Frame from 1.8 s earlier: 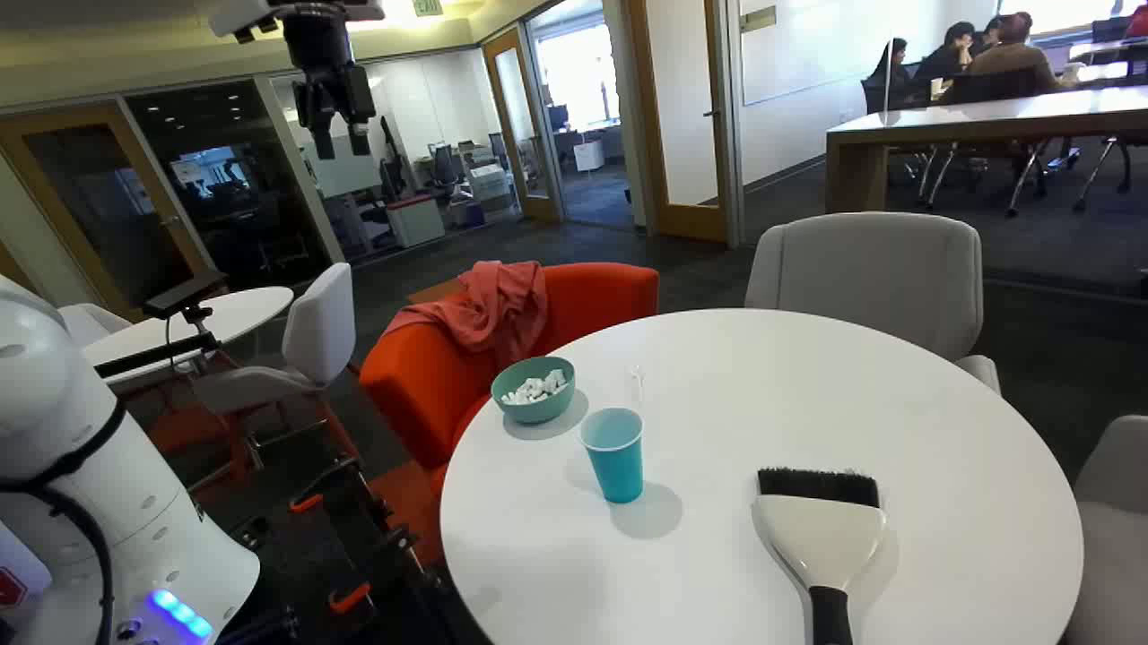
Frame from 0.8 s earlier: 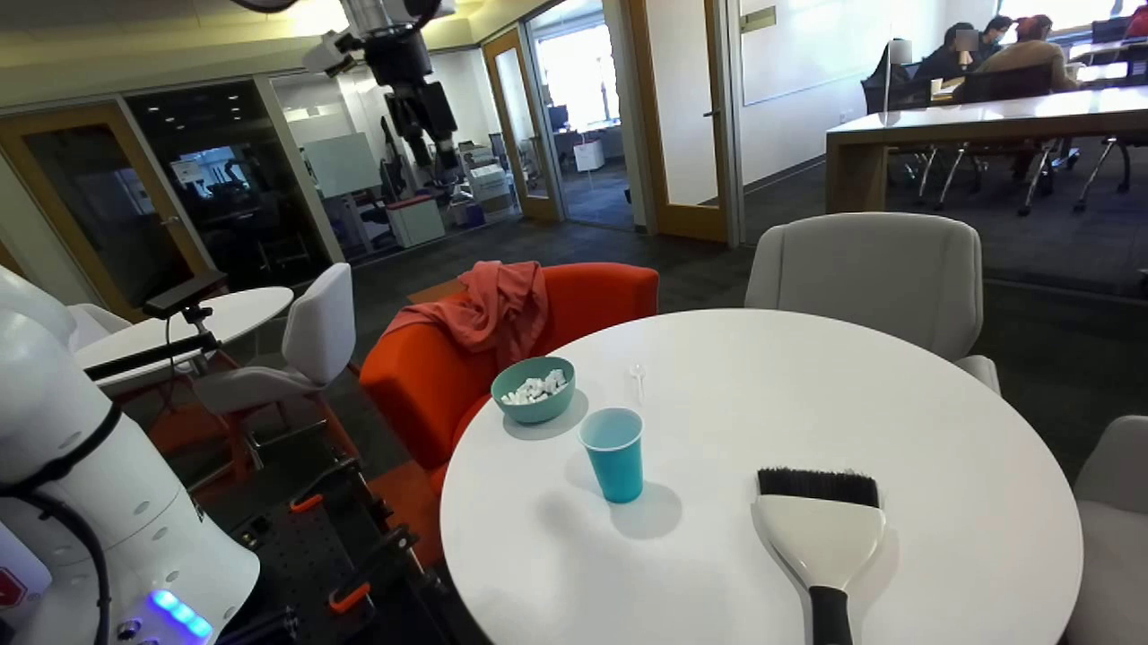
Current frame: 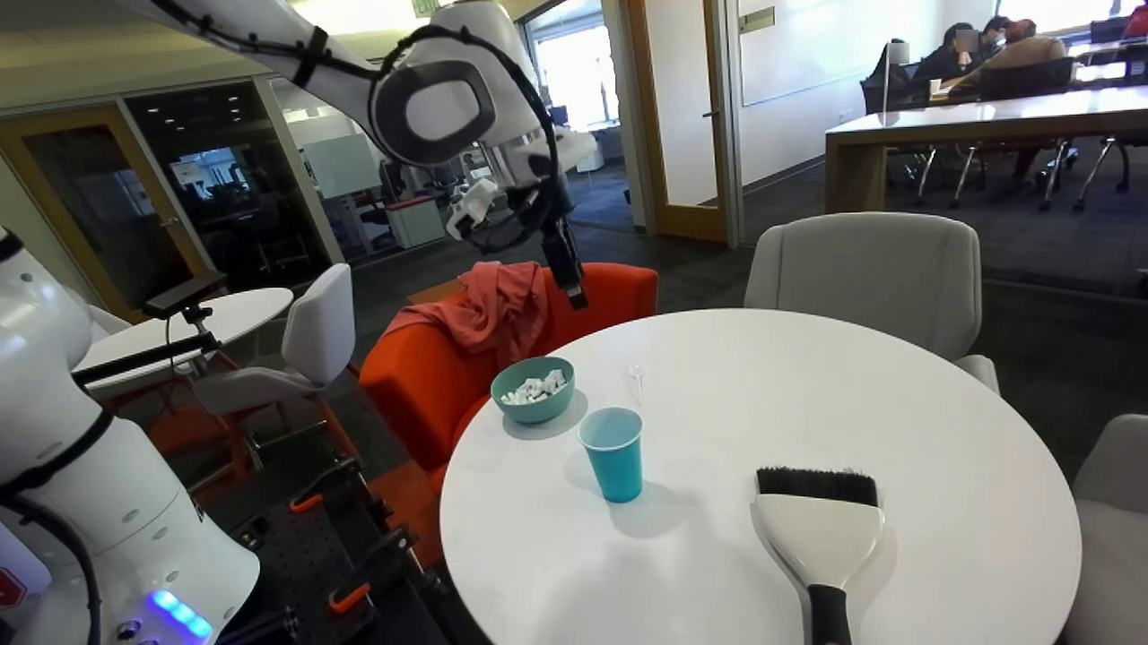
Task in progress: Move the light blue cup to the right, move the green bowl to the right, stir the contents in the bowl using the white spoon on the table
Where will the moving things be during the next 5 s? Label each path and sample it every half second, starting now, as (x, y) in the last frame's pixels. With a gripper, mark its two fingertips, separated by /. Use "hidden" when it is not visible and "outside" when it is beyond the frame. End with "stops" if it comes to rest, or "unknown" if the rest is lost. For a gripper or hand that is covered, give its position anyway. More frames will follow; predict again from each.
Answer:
light blue cup: (613, 453) (613, 453) (613, 453) (613, 453) (617, 453) (628, 448) (661, 417) (710, 384) (746, 373) (753, 386) (760, 400)
gripper: (585, 304)/(580, 277) (584, 346)/(585, 315) (587, 366)/(594, 332) (611, 400)/(622, 363) (631, 429)/(639, 399) (641, 422)/(643, 415) (660, 398)/(660, 395) (719, 342)/(719, 340) (752, 348)/(752, 346) (762, 369)/(762, 367) (760, 382)/(759, 373)

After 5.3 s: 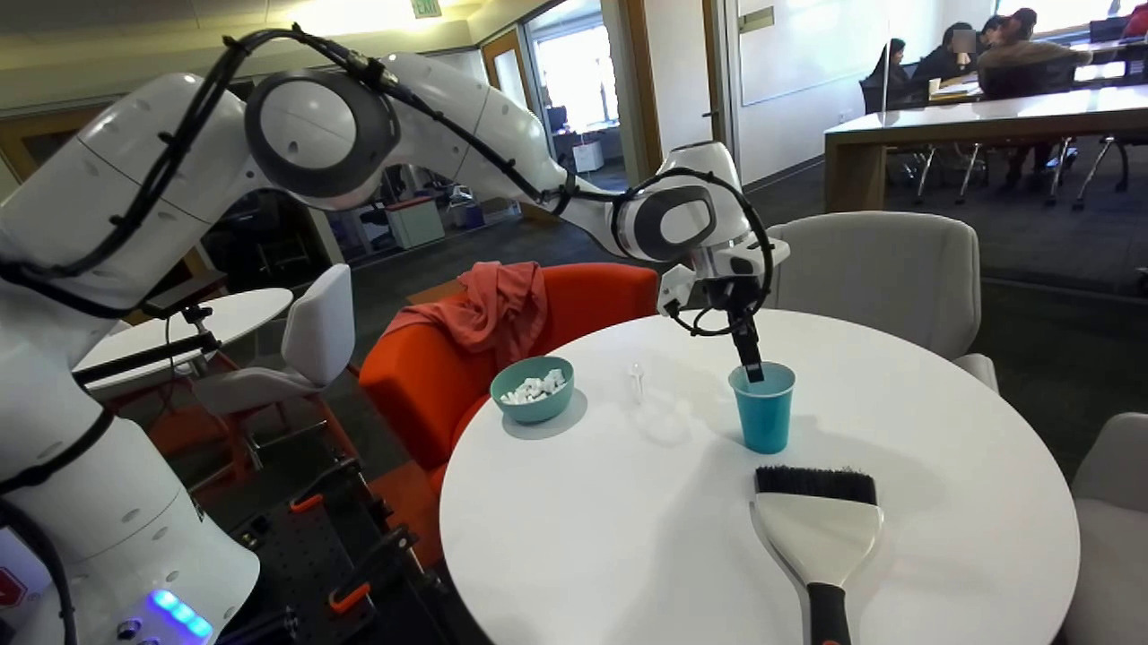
green bowl with white pieces: (535, 389) (535, 389) (535, 389) (535, 389) (535, 389) (535, 389) (535, 389) (535, 389) (538, 391) (549, 396) (577, 423)
gripper: (759, 378)/(754, 361) (724, 347)/(708, 324) (644, 361)/(618, 341) (556, 394)/(524, 370) (564, 383)/(530, 363) (568, 383)/(533, 363) (584, 391)/(549, 372) (589, 406)/(563, 392) (579, 402)/(573, 399) (583, 411)/(581, 409) (617, 441)/(615, 439)

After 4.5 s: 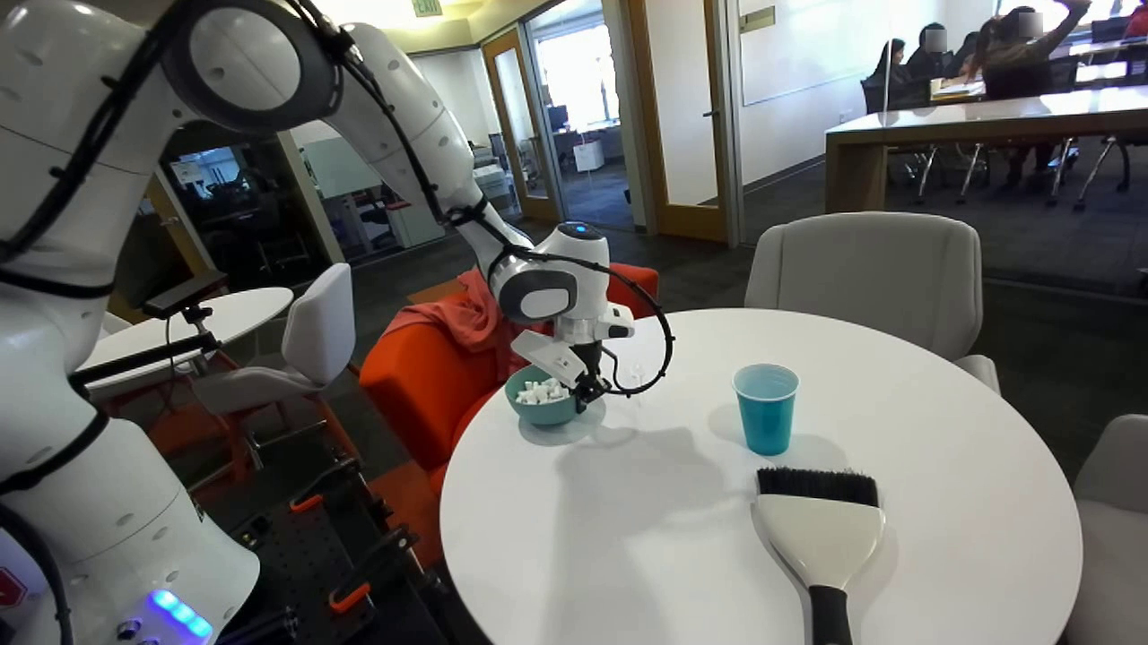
green bowl with white pieces: (547, 394) (575, 421) (604, 448) (619, 470) stops
gripper: (582, 409)/(580, 408) (615, 438)/(613, 436) (646, 485)/(644, 482) (637, 518)/(635, 512) (637, 491)/(617, 458) (613, 401)/(575, 374) (592, 357)/(550, 350) (600, 354)/(554, 356) (619, 332)/(571, 347) (636, 342)/(593, 359) (642, 346)/(600, 363)

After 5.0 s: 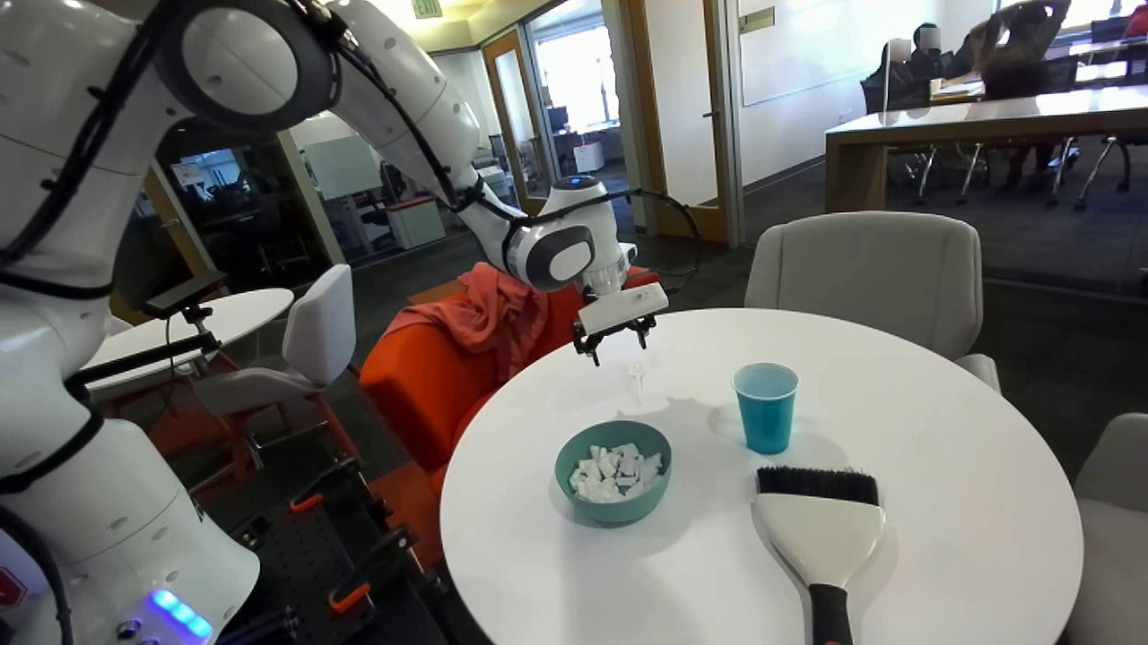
white plastic spoon: (637, 383) (637, 383) (637, 383) (637, 383) (637, 383) (638, 384) (640, 385) (658, 379) (634, 356) (598, 339) (589, 348)
gripper: (642, 346)/(600, 363) (650, 363)/(607, 378) (649, 360)/(607, 375) (659, 367)/(617, 380) (662, 380)/(621, 392) (655, 389)/(632, 395) (644, 391)/(640, 392) (663, 380)/(658, 382) (648, 354)/(642, 356) (596, 339)/(589, 341) (593, 343)/(587, 346)

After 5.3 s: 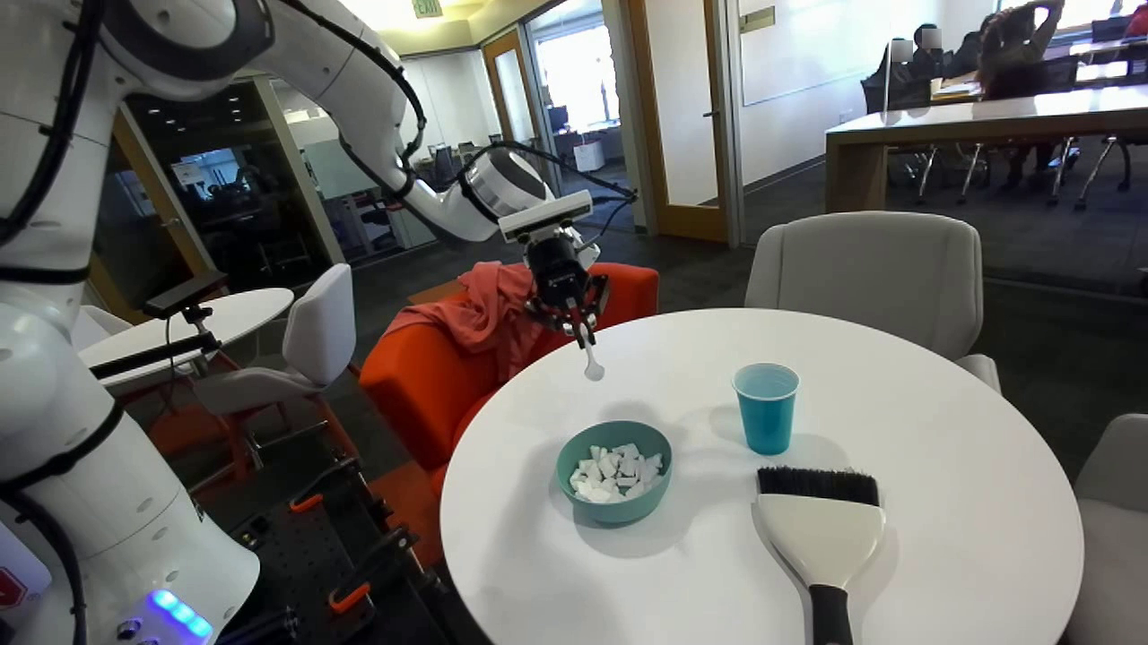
white plastic spoon: (590, 357) (614, 400) (614, 408) (615, 418) (620, 435) (624, 453) (632, 459) (636, 459) (627, 461) (624, 463) (633, 458)
gripper: (593, 343)/(586, 345) (625, 380)/(619, 382) (625, 382)/(619, 384) (622, 405)/(616, 408) (626, 431)/(620, 434) (632, 444)/(626, 447) (647, 445)/(641, 448) (650, 442)/(645, 445) (635, 451)/(629, 454) (631, 453)/(625, 455) (645, 447)/(640, 450)

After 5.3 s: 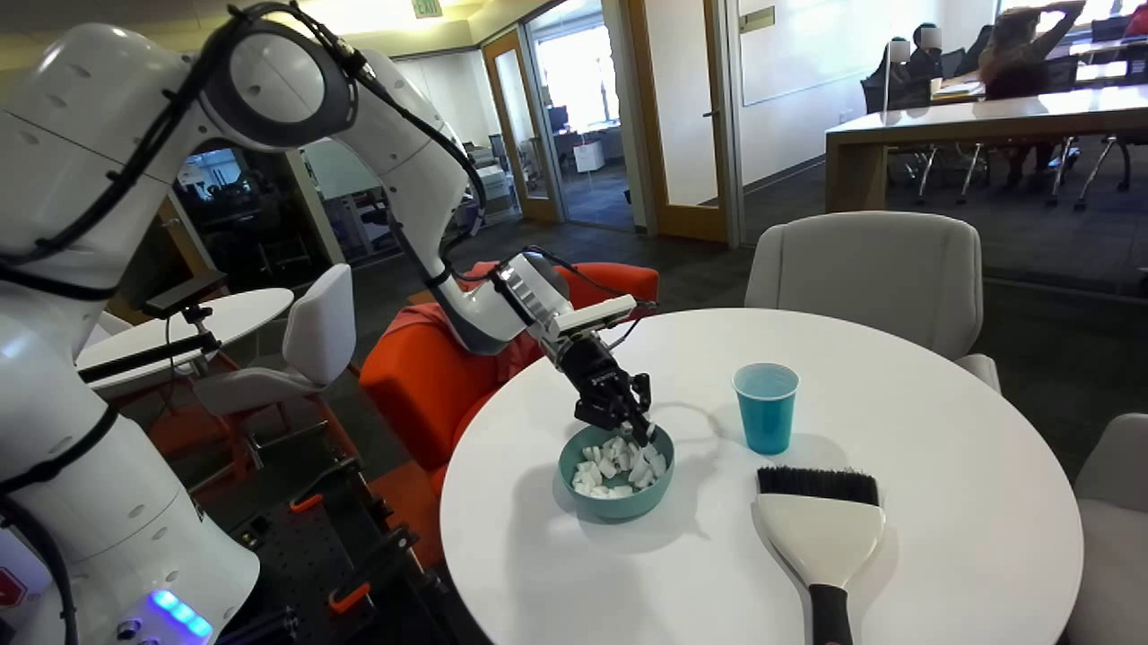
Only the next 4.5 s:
gripper: (652, 440)/(647, 443) (650, 426)/(645, 429) (637, 431)/(632, 433) (629, 445)/(624, 448) (638, 458)/(633, 461) (653, 449)/(647, 452) (660, 432)/(655, 436) (655, 424)/(650, 427) (648, 435)/(644, 438) (641, 448)/(636, 451)

